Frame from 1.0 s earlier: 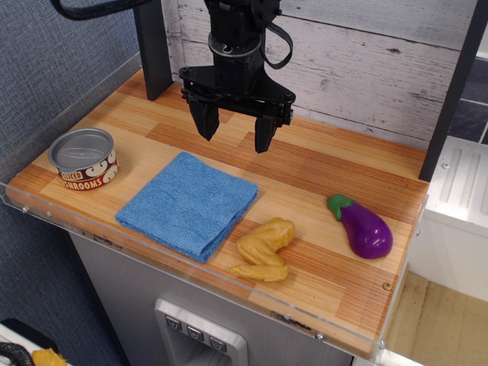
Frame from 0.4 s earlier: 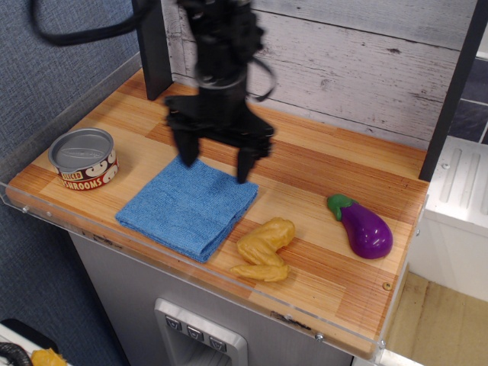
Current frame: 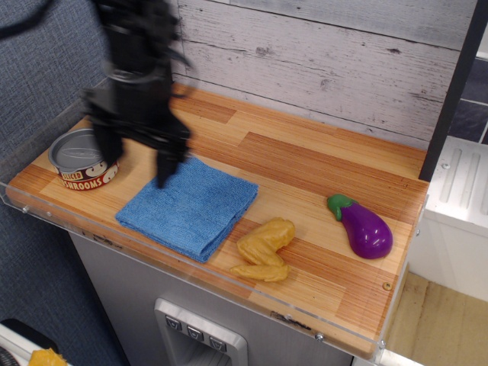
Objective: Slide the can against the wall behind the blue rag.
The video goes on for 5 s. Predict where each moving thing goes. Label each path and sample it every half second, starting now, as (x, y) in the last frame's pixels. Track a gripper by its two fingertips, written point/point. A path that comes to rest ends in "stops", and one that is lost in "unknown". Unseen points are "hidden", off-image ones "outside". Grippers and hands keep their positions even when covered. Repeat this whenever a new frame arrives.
sliced mushrooms can: (84, 159) (84, 159) (84, 159) (87, 157) (100, 147) (129, 139) (162, 127) (194, 122) (226, 117) (234, 117) (234, 117)
black robot gripper: (111, 165)/(162, 188) (21, 165)/(66, 186) (2, 172)/(35, 197) (25, 164)/(53, 189) (52, 151)/(74, 176) (84, 143)/(102, 168) (120, 130)/(136, 154) (153, 122)/(169, 147) (185, 111)/(201, 136) (182, 111)/(201, 135) (133, 89)/(167, 111)

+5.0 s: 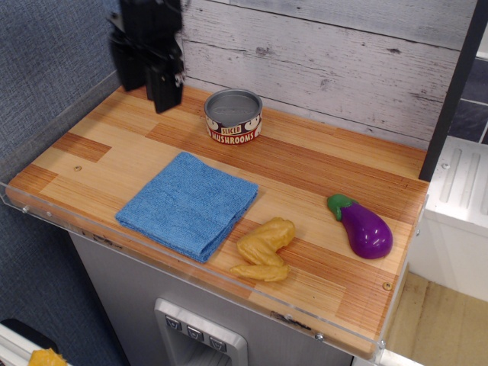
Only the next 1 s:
black robot gripper: (133, 89)/(167, 111) (182, 104)/(228, 124) (231, 119)/(288, 136)

